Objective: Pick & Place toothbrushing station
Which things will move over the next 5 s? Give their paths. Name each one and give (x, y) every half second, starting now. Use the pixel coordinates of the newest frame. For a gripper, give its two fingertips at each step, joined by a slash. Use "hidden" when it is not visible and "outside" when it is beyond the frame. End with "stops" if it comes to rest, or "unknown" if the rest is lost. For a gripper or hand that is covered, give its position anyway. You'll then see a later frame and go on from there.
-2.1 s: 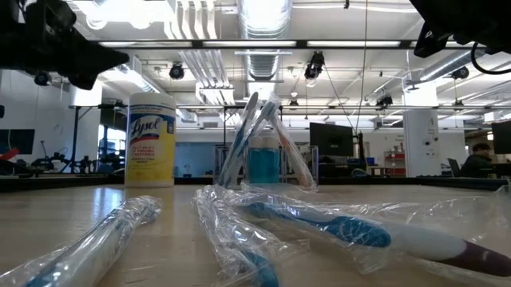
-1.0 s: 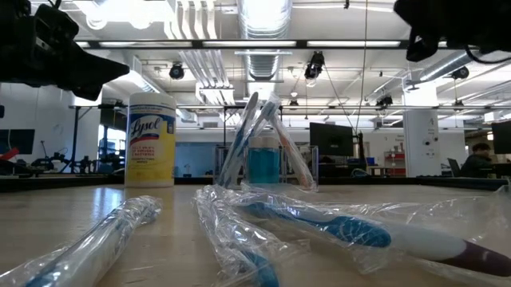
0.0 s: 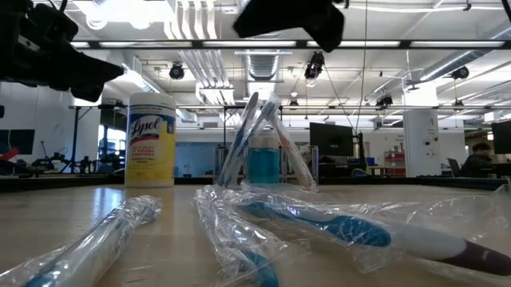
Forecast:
wrapped blue and white toothbrush: (89, 247) (89, 247) (89, 247) (89, 247) (101, 247) (100, 142) hidden hidden hidden hidden (370, 6)
wrapped maroon and white toothbrush: (403, 238) (403, 238) (403, 238) (403, 238) (403, 238) (400, 218) (399, 210) stops
wrapped teal and white toothbrush: (303, 217) (303, 217) (303, 217) (303, 217) (303, 217) (293, 206) (289, 202) stops
wrapped teal and white toothbrush: (238, 239) (238, 239) (238, 239) (238, 239) (238, 239) (250, 222) (255, 214) stops
robot's right gripper: (235, 33)/(236, 34) (155, 50)/(176, 67) (81, 110)/(132, 133) (101, 166)/(150, 180) (113, 215)/(156, 221) (72, 149)/(75, 151) outside outside outside outside outside

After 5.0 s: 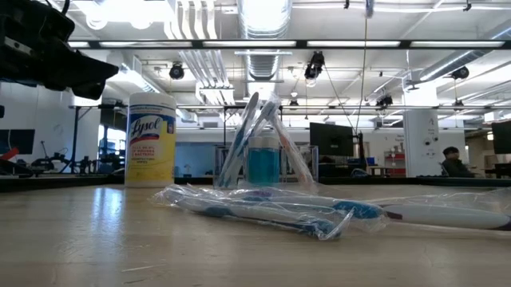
wrapped blue and white toothbrush: (370, 6) (386, 20) (402, 33) (400, 33) (376, 37) (335, 39) (301, 41) (287, 43) stops
robot's left gripper: (114, 77)/(113, 76) (115, 74)/(114, 73) (115, 75)/(114, 74) (117, 72)/(115, 71) (124, 61)/(123, 60) (132, 47)/(127, 41) (163, 37)/(154, 22) (213, 39)/(209, 26) (262, 33)/(261, 21) (279, 27)/(280, 15) (283, 24)/(286, 12)

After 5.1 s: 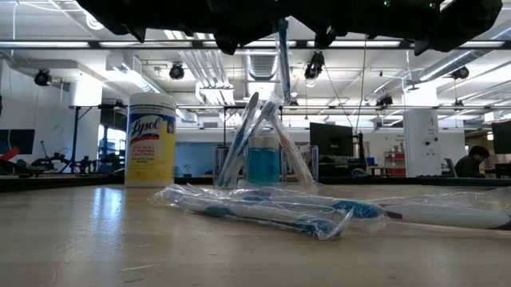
wrapped blue and white toothbrush: (283, 42) (274, 46) (274, 46) (275, 46) (273, 47) (237, 40) (187, 39) (136, 42) (118, 50) (116, 55) (120, 51)
robot's left gripper: (283, 23)/(286, 12) (282, 28)/(284, 23) (280, 38)/(282, 31) (278, 34)/(280, 27) (279, 33)/(279, 31) (264, 27)/(264, 26) (187, 13)/(186, 12) (137, 41)/(136, 40) (120, 45)/(118, 44) stops
robot's right gripper: (278, 0)/(278, 1) (264, 8)/(264, 8) (268, 6)/(268, 7) (269, 6)/(269, 6) (269, 8)/(269, 8) outside/(274, 6) outside/(317, 4) (370, 4)/(370, 5) (387, 7)/(387, 7) (384, 9)/(384, 10) (383, 11)/(383, 11)

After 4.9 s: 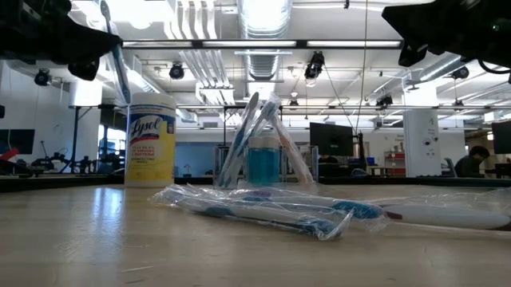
wrapped blue and white toothbrush: (116, 54) (138, 36) (177, 55) (214, 82) (228, 113) (234, 132) (231, 138) stops
robot's left gripper: (121, 47)/(120, 45) (139, 22)/(138, 20) (189, 46)/(189, 46) (216, 74)/(216, 74) (233, 100)/(233, 99) (238, 124)/(239, 124) (238, 131)/(239, 131) (236, 135)/(239, 134) (228, 122)/(233, 119) (201, 79)/(202, 76) (170, 61)/(170, 61)

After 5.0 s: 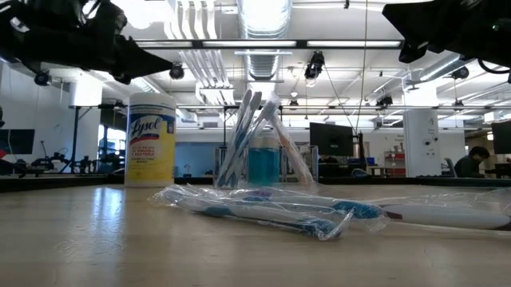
wrapped maroon and white toothbrush: (399, 210) (399, 210) (399, 210) (399, 210) (399, 210) (399, 210) (399, 210) (399, 210) (399, 210) (402, 210) (382, 164)
robot's left gripper: (170, 61)/(170, 61) (151, 70)/(151, 70) (143, 67)/(143, 67) (142, 75)/(142, 75) stops
robot's right gripper: (384, 9)/(383, 9) (384, 9)/(383, 9) (384, 9)/(383, 9) (384, 9)/(383, 9) (384, 9)/(383, 9) (375, 4)/(375, 4) (325, 17)/(325, 18) (335, 73)/(335, 73) (353, 151)/(351, 162) (394, 209)/(384, 210) (391, 218)/(389, 217)

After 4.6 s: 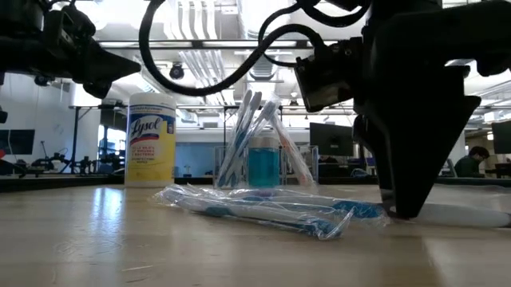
wrapped maroon and white toothbrush: (402, 210) (376, 152) (329, 75) (279, 41) (260, 45) (249, 38) (244, 33) (244, 32) (245, 33) (247, 36) (247, 39)
robot's left gripper: (140, 76)/(140, 75) (140, 75)/(140, 75) (140, 77)/(140, 76) (139, 51)/(139, 50) (167, 45)/(160, 37) (207, 49)/(199, 39) (245, 59)/(236, 48) (256, 59)/(251, 51) (252, 55)/(251, 54) (252, 71)/(251, 70) (251, 76)/(250, 76)
robot's right gripper: (398, 216)/(388, 215) (389, 211)/(389, 211) (310, 51)/(310, 53) (269, 40)/(269, 42) (256, 46)/(256, 47) (246, 33)/(246, 34) (242, 27)/(242, 28) (243, 23)/(243, 24) (242, 24)/(243, 26) (243, 11)/(246, 24) (245, 16)/(246, 19)

